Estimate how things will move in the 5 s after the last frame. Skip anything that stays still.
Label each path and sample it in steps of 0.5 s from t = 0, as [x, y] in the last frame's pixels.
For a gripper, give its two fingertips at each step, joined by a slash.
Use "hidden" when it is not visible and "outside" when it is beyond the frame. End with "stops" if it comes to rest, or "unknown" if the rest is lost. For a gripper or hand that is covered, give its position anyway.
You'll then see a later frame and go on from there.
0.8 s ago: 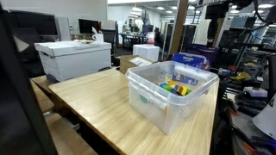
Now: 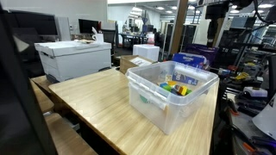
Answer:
clear plastic bin: [170, 94] [170, 94] [170, 94] [170, 94] [170, 94] [170, 94] [170, 94] [170, 94] [169, 94] [166, 95] [163, 95]
black robot gripper: [209, 47]/[211, 44] [206, 47]/[208, 45] [199, 56]/[202, 53] [184, 67]/[187, 62] [170, 70]/[174, 64] [159, 71]/[165, 64] [154, 70]/[162, 63] [152, 72]/[160, 65] [148, 81]/[156, 73] [150, 92]/[157, 81] [152, 102]/[157, 89]

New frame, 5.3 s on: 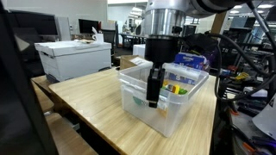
clear plastic bin: [161, 96] [135, 90] [120, 84] [114, 72] [108, 63] [103, 59] [107, 58] [117, 56] [121, 55] [121, 53] [118, 50]
green wedge block: [138, 100] [115, 98] [101, 93] [98, 86] [90, 82] [82, 78] [83, 78] [92, 74] [95, 70] [95, 66] [91, 61]
checkered cube: [145, 102] [123, 99] [108, 94] [105, 87] [98, 85] [91, 80] hidden hidden hidden hidden hidden
orange block: [163, 111] [146, 104] [134, 99] [131, 94] [126, 92] [120, 90] [118, 91] [121, 90] [121, 89] [121, 86] [120, 82]
multicolored toy brick stack: [171, 92] [143, 91] [129, 88] [120, 84] [112, 84] [106, 84] [105, 87] [111, 85] [112, 83] [112, 81] [109, 77]
black robot gripper: [153, 107]/[158, 93] [137, 94]/[143, 86] [126, 81]/[129, 81] [118, 63]/[121, 69] [110, 49]/[113, 57] [104, 35]/[107, 43] [108, 26]/[111, 35] [120, 22]/[120, 31] [126, 21]/[125, 29] [127, 18]/[126, 27] [127, 13]/[125, 22]

